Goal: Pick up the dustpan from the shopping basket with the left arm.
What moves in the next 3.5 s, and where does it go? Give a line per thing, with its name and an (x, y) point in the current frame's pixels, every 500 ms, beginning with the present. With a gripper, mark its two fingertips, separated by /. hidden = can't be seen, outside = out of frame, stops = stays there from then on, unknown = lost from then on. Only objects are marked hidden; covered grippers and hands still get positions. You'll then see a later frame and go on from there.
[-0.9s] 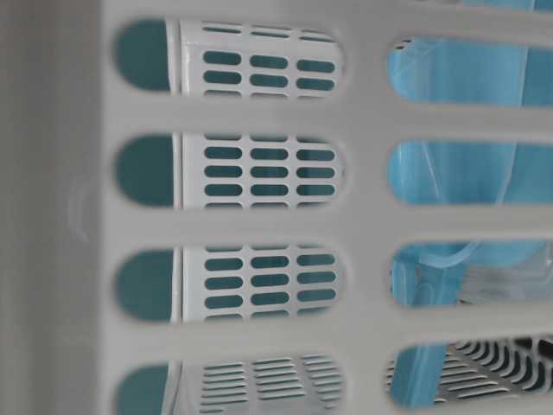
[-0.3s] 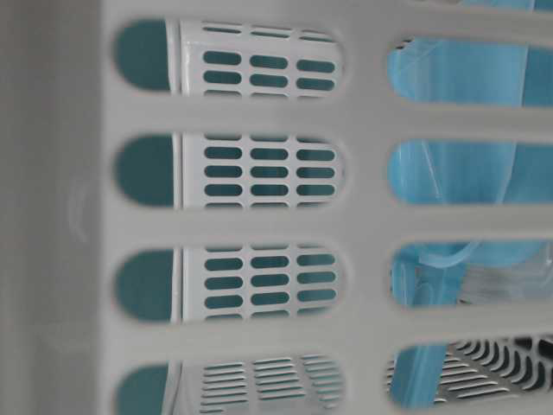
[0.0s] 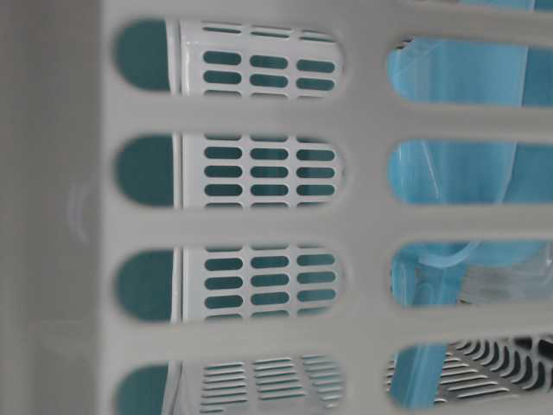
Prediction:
blue plastic dustpan: (480, 156) (480, 156) (480, 155) (476, 133) (473, 114) hidden hidden hidden
black and white gripper: outside (210, 290)/(203, 315) (418, 301)/(381, 332) (440, 293)/(418, 320) (457, 286)/(448, 311) outside outside outside

